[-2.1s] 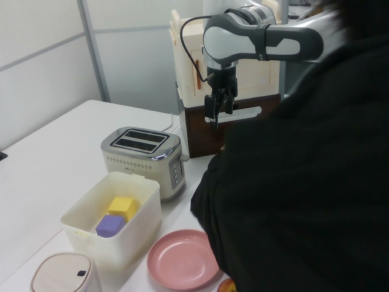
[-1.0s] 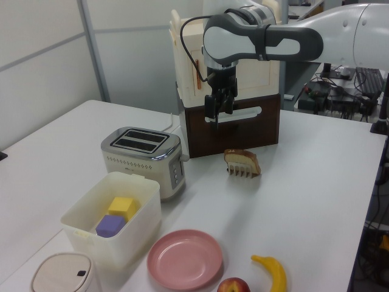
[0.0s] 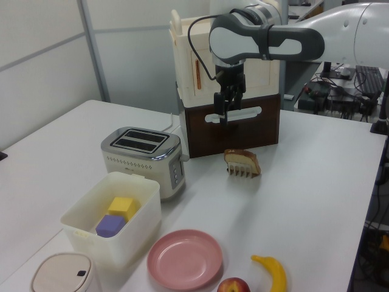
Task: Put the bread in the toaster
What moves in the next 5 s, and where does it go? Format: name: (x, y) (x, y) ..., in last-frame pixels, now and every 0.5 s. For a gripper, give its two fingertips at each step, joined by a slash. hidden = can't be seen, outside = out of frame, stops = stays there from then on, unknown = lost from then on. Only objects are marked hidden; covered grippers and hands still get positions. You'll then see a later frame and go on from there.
slice of bread: (242, 162) (242, 162) (242, 162) (242, 162) (242, 162) (242, 162) (242, 162) (241, 159) (235, 143) (218, 126) (179, 111)
gripper: (238, 109)/(224, 123) (251, 116)/(238, 131) (251, 130)/(239, 145) (249, 138)/(240, 152) (246, 145)/(243, 151) (248, 139)/(239, 155) (247, 147)/(242, 157) (244, 149)/(243, 152) (241, 132)/(239, 134) (221, 117)/(220, 119) (188, 104)/(186, 105)

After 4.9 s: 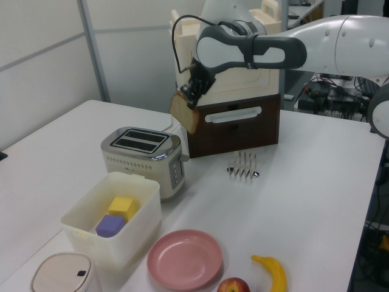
slice of bread: (184, 112) (152, 105) (145, 121) (144, 125) (145, 126) (146, 130) stops
gripper: (192, 106)/(190, 107) (161, 102)/(159, 102) (153, 121)/(151, 121) (154, 126)/(152, 126) (165, 122)/(151, 125) (168, 120)/(152, 124) (172, 131)/(156, 135) (170, 139)/(160, 141) (170, 132)/(155, 136) (163, 126)/(154, 128) (163, 129)/(156, 132)

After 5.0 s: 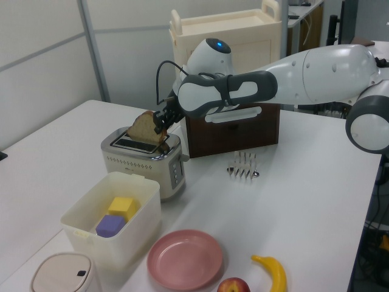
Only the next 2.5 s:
gripper: (163, 129)/(156, 131) (162, 126)/(160, 127) (164, 126)/(160, 127) (171, 123)/(155, 127) (179, 116)/(159, 122) (202, 118)/(184, 129)

